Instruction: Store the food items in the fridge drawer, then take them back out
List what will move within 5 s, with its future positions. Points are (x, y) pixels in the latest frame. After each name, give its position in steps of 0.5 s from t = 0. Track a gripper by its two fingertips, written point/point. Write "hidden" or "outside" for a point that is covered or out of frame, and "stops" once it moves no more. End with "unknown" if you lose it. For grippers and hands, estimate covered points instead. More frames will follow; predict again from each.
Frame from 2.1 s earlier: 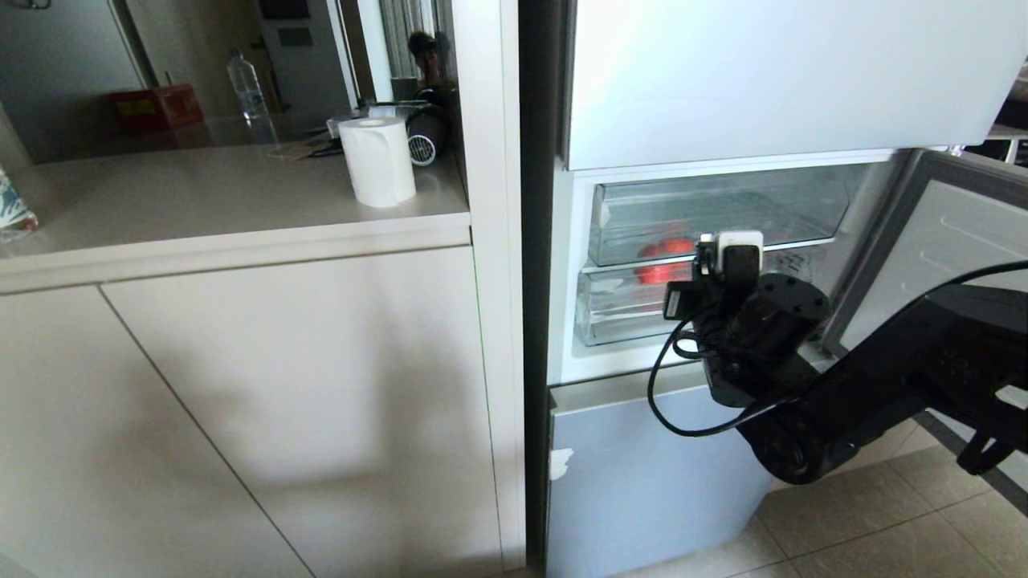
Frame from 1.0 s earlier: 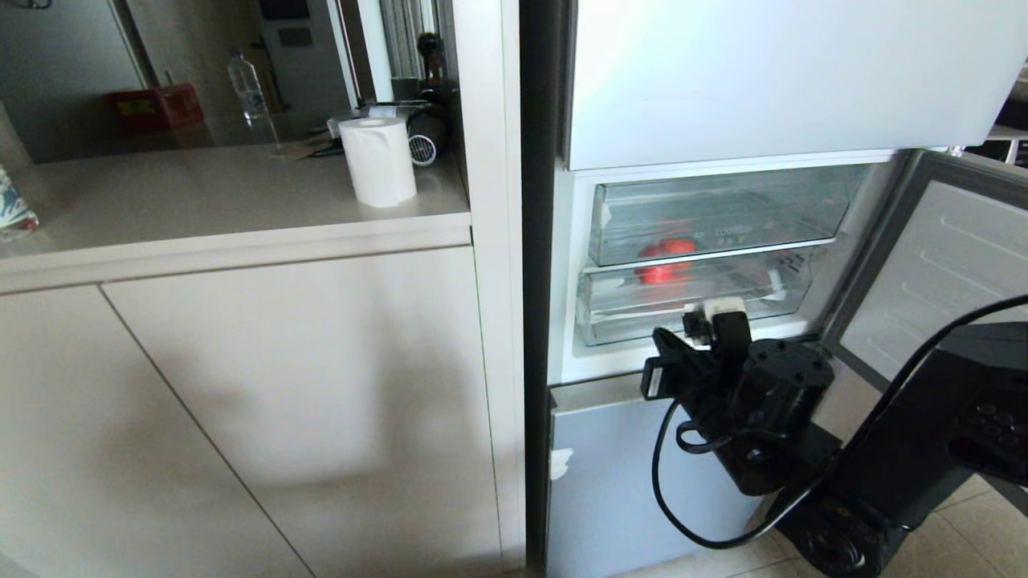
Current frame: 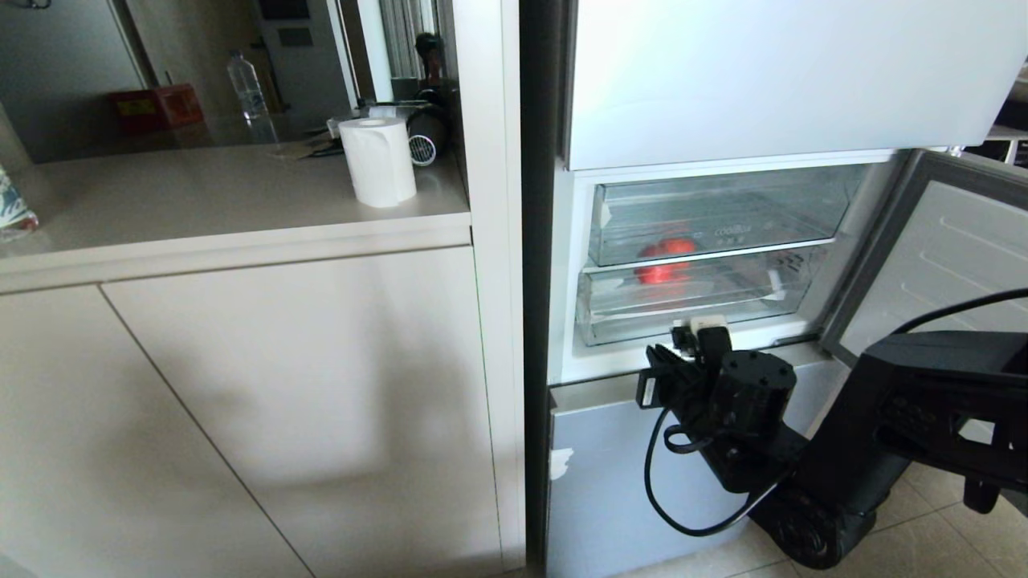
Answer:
clear plastic fridge drawer: (700, 295) (700, 295) (700, 295) (700, 295) (700, 295) (700, 295) (700, 295) (700, 298) (703, 300) (712, 307) (725, 321)
red apple: (655, 265) (655, 265) (655, 265) (655, 265) (655, 265) (655, 265) (655, 265) (658, 265) (661, 267) (672, 282) (689, 306)
small orange pepper: (678, 252) (678, 252) (678, 252) (678, 252) (678, 252) (678, 252) (678, 252) (678, 252) (680, 254) (693, 266) (711, 281)
robot's right gripper: (648, 344)/(654, 343) (620, 343)/(664, 336) (602, 330)/(658, 322) (602, 324)/(661, 316) (588, 306)/(647, 299) (575, 297)/(632, 289) (571, 296)/(627, 289) (583, 290)/(612, 287) (593, 291)/(595, 291) (608, 322)/(610, 322) (636, 367)/(638, 367)

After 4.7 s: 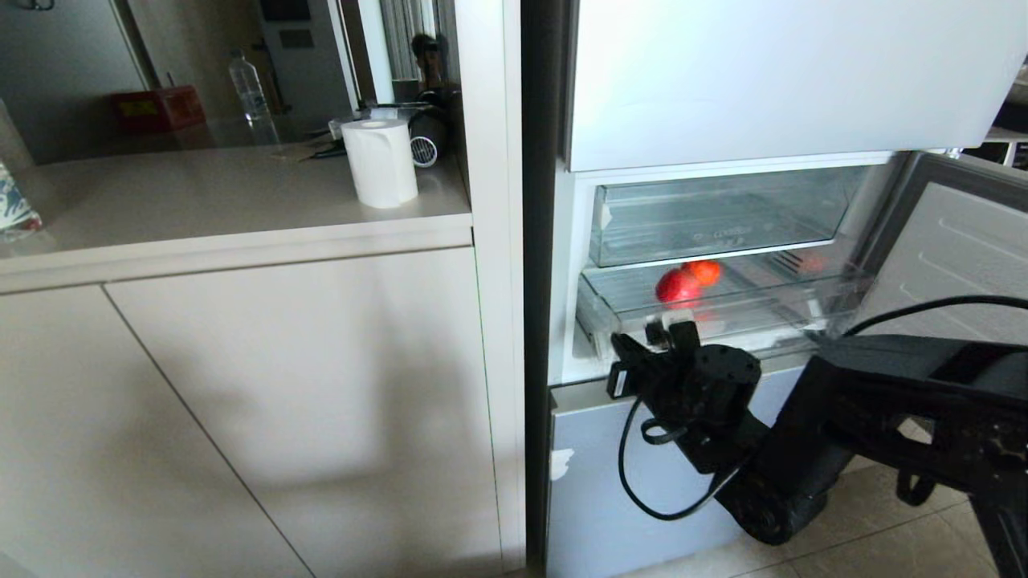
clear plastic fridge drawer: (718, 311) (730, 326) (731, 328) (731, 328) (731, 328) (734, 330) (748, 348) (755, 353) (763, 360) stops
red apple: (678, 291) (694, 312) (693, 308) (692, 308) (692, 308) (695, 311) (720, 332) (726, 338) (732, 345) stops
small orange pepper: (700, 273) (716, 286) (716, 287) (716, 287) (716, 287) (721, 290) (744, 308) (750, 311) stops
robot's right gripper: (623, 350)/(625, 350) (635, 382)/(655, 378) (661, 380)/(714, 372) (719, 290)/(787, 290) (704, 285)/(770, 278) (706, 311)/(772, 304) (740, 330)/(813, 322) (757, 349)/(832, 342) (741, 332)/(812, 329) (708, 319)/(773, 318) (695, 319)/(757, 320)

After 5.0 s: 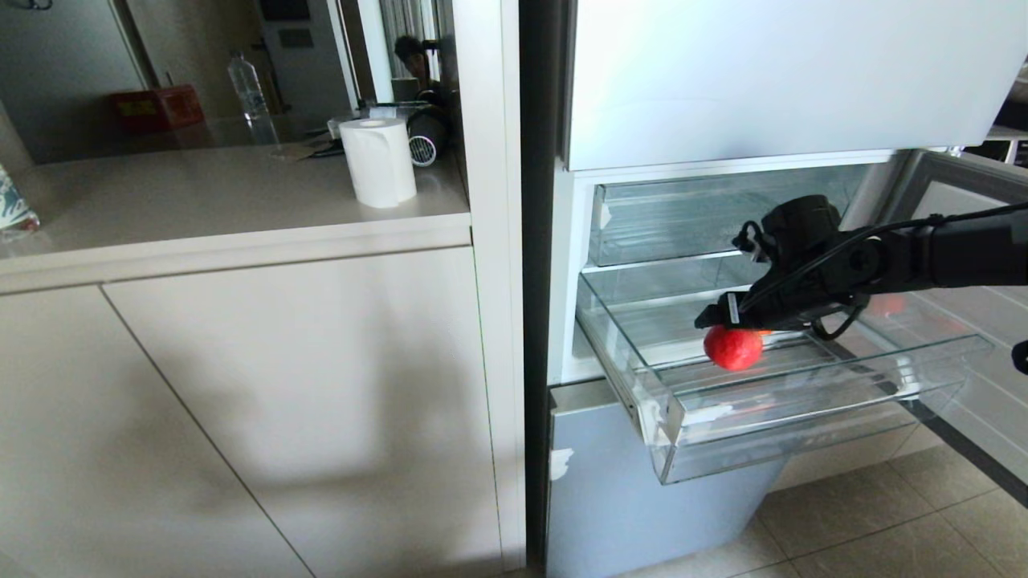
clear plastic fridge drawer: (763, 360) (763, 360) (763, 360) (763, 360) (763, 360) (763, 360) (763, 360) (757, 359) (696, 350) (566, 337) (539, 339)
red apple: (732, 345) (722, 340) (719, 339) (717, 338) (724, 331) (790, 293) (923, 276) (1018, 283) hidden hidden hidden
small orange pepper: (753, 316) hidden hidden hidden hidden (753, 316) (753, 316) (748, 315) (694, 307) (578, 294) (553, 294)
robot's right gripper: (695, 319)/(757, 320) (688, 327)/(749, 329) (685, 331)/(744, 333) (688, 330)/(732, 332) (693, 324)/(734, 327) (754, 276)/(805, 281) (876, 257)/(940, 265) (1025, 253)/outside outside outside outside

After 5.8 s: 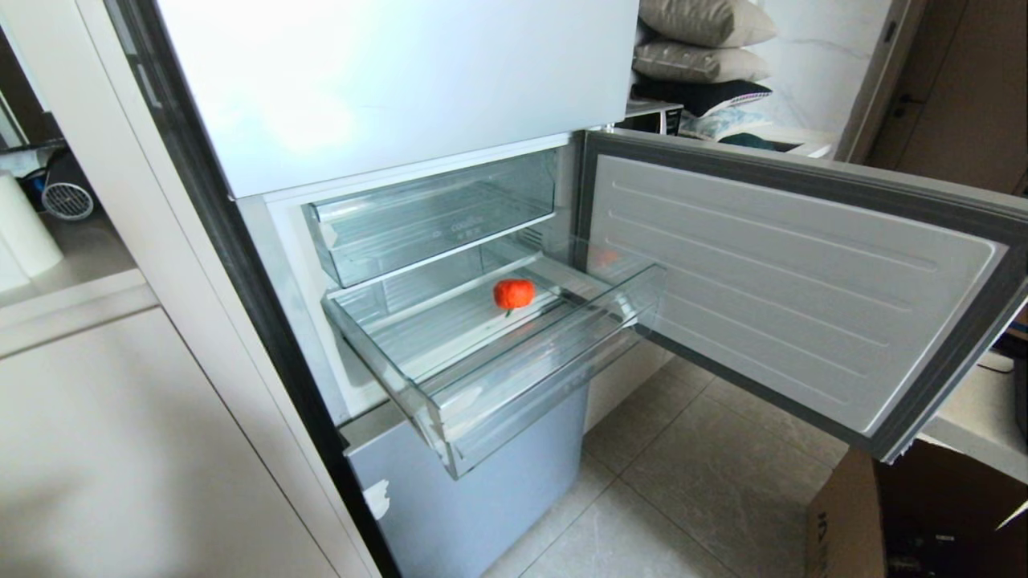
clear plastic fridge drawer: (495, 340) (495, 340) (495, 340) (495, 340) (495, 340) (495, 340) (495, 340) (495, 340) (500, 340) (537, 339) (586, 338)
small orange pepper: (514, 294) (514, 294) (514, 294) (514, 294) (514, 294) (514, 294) (514, 294) (514, 294) (518, 294) (551, 294) (595, 295)

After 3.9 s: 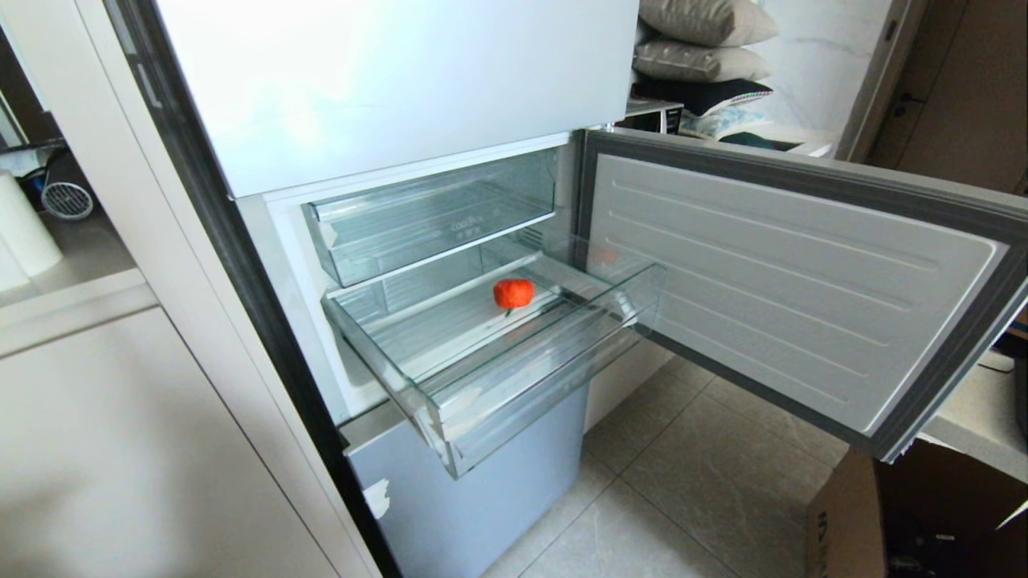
clear plastic fridge drawer: (495, 340) (532, 339) (569, 337) (684, 346) (753, 356) stops
small orange pepper: (514, 294) (547, 294) (580, 294) (684, 305) (745, 315) stops
robot's right gripper: outside outside outside outside outside (980, 306)/(982, 306) (831, 284)/(832, 284) (757, 269)/(770, 271) (727, 282)/(766, 287) (718, 293)/(766, 300) (723, 295)/(766, 302)

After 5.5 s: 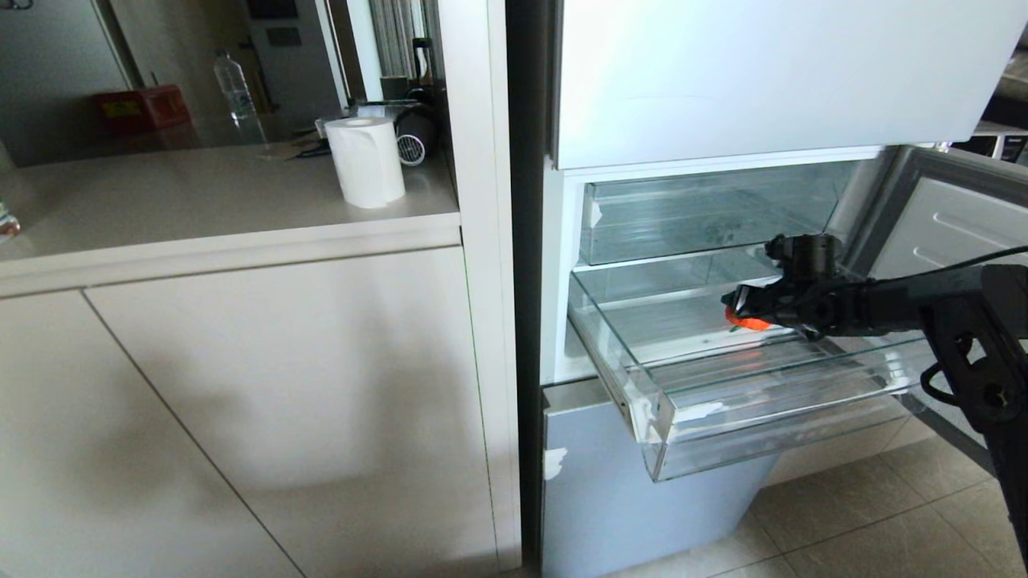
clear plastic fridge drawer: (753, 356) (753, 356) (753, 356) (746, 355) (719, 350) (578, 337) (515, 336) stops
small orange pepper: (750, 315) (812, 291) (874, 267) hidden hidden hidden hidden hidden hidden hidden hidden
robot's right gripper: (724, 294)/(764, 303) (751, 277)/(796, 289) (836, 236)/(895, 252) outside outside outside outside outside outside outside outside

